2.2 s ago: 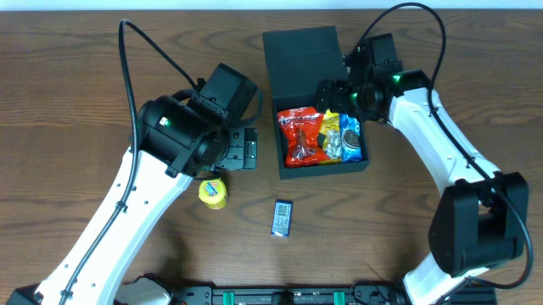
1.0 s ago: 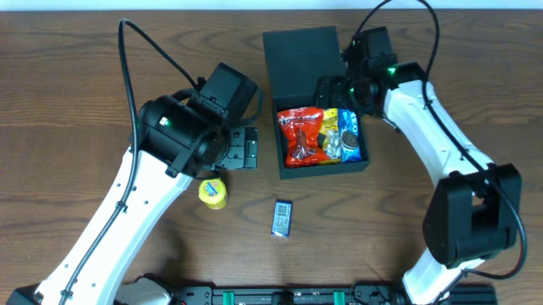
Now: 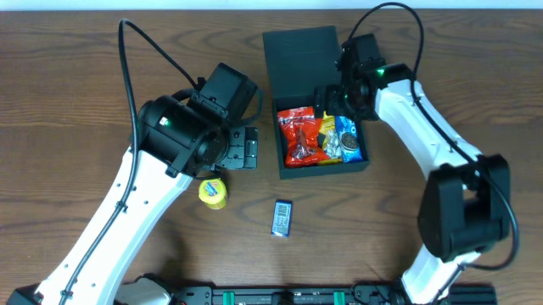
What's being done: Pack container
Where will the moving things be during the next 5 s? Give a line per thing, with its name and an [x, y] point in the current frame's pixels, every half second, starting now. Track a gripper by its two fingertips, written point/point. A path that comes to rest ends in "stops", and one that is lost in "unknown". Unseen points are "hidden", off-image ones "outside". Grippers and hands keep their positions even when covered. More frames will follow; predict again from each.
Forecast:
robot's left gripper: [194, 147]/[244, 150] [192, 149]/[242, 153] [194, 146]/[244, 150] [195, 146]/[244, 150] [195, 146]/[244, 149] [195, 146]/[244, 150] [188, 145]/[238, 151] [188, 199]/[236, 199] [193, 217]/[233, 206] [185, 210]/[222, 194] [185, 191]/[222, 177]
robot's right gripper: [317, 107]/[355, 110] [299, 103]/[326, 93] [327, 108]/[334, 104] [324, 96]/[328, 99] [323, 98]/[332, 109] [325, 90]/[335, 99] [345, 104]/[380, 104] [350, 130]/[395, 123] [336, 143]/[382, 131] [345, 135]/[393, 125] [346, 134]/[395, 125]

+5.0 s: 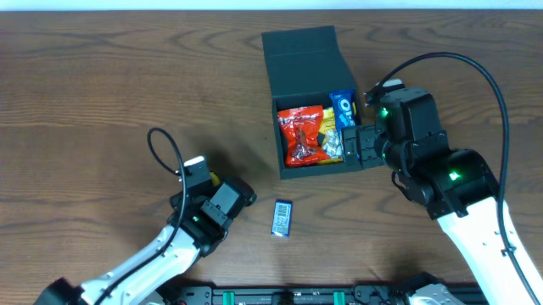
yellow candy bottle: [208, 185] hidden hidden hidden [286, 154] [300, 160] [301, 158] [297, 155] [296, 154] [295, 151] [293, 149]
robot's left gripper: [185, 191]/[222, 177] [201, 187]/[219, 181] [200, 187]/[220, 181] [224, 158]/[246, 157] [278, 144]/[299, 146] [293, 153]/[313, 155] [295, 151]/[315, 153] [288, 149]/[308, 151] [287, 150]/[307, 152] [284, 148]/[318, 150] [278, 125]/[319, 129]
robot's right gripper: [346, 134]/[395, 125] [350, 133]/[399, 124] [350, 133]/[399, 124] [352, 133]/[402, 124] [358, 137]/[408, 133] [361, 138]/[411, 134] stops

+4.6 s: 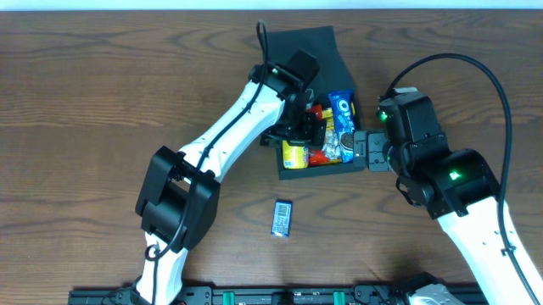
robot's left gripper: [282, 145]/[319, 148] [280, 126]/[320, 131] [314, 152]/[339, 154] [306, 154]/[309, 154] [313, 141]/[321, 141] [308, 150]/[318, 149] [305, 146]/[319, 144] [303, 147]/[319, 144] [255, 151]/[290, 162] [249, 208]/[286, 221] [248, 204]/[285, 214]

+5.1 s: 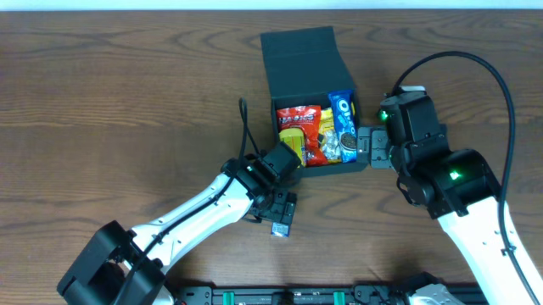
small blue pack with barcode: [282, 218] [282, 218] [281, 218] [280, 218] [279, 218] [276, 217] [273, 217] [272, 217] [281, 205] [315, 162] [316, 156]
robot's left gripper: [249, 203]/[286, 213] [245, 205]/[282, 216] [251, 211]/[287, 225] [256, 209]/[291, 222] [257, 203]/[292, 217] [258, 203]/[290, 216] [265, 206]/[282, 213] [268, 207]/[280, 211] [274, 199]/[286, 203] [311, 134]/[325, 137] [311, 132]/[324, 133]
robot's right gripper: [367, 136]/[418, 135] [360, 131]/[411, 131] [361, 131]/[411, 133] [362, 135]/[413, 137] [363, 136]/[413, 138] [365, 136]/[415, 138] [365, 136]/[415, 138] [365, 136]/[416, 138] [367, 135]/[418, 138] [390, 131]/[441, 141] [410, 128]/[459, 145]

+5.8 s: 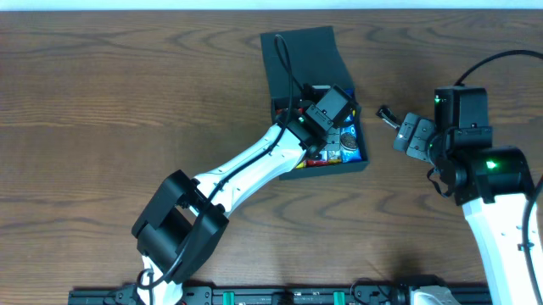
robot's left gripper: [310, 132]/[328, 132] [305, 127]/[331, 129] [268, 104]/[318, 116] [253, 118]/[303, 131] [253, 118]/[303, 131] [253, 118]/[303, 131] [252, 119]/[302, 132] [252, 119]/[302, 132] [252, 119]/[302, 132] [251, 119]/[301, 132] [243, 117]/[293, 128]
robot's right gripper: [408, 129]/[456, 145] [410, 129]/[459, 145] [406, 121]/[452, 114] [382, 129]/[416, 112] [376, 125]/[408, 108] [369, 129]/[399, 113] [384, 126]/[404, 116] [385, 124]/[401, 117] [388, 123]/[398, 119] [394, 119]/[394, 119] [399, 90]/[399, 90]

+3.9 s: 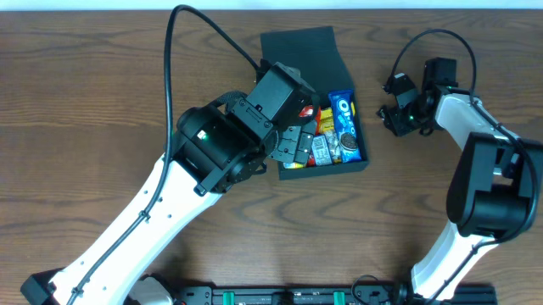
dark wrapped candy bar: [392, 119] [397, 115] [397, 111] [370, 109] [344, 108] [320, 109] [306, 114] stops
robot's left gripper: [252, 119]/[302, 132] [251, 119]/[301, 132] [248, 117]/[298, 130] [223, 124]/[274, 131] [208, 136]/[259, 141] [206, 135]/[257, 140] [185, 128]/[237, 129] [157, 77]/[193, 56] [233, 73]/[250, 53] [270, 80]/[287, 61] [287, 78]/[303, 62]
robot's right gripper: [387, 123]/[399, 118] [393, 119]/[394, 119] [399, 106]/[399, 106] [357, 84]/[357, 84] [322, 98]/[322, 98] [314, 110]/[324, 111] [294, 100]/[327, 103] [332, 95]/[376, 94] [350, 100]/[397, 101] stops

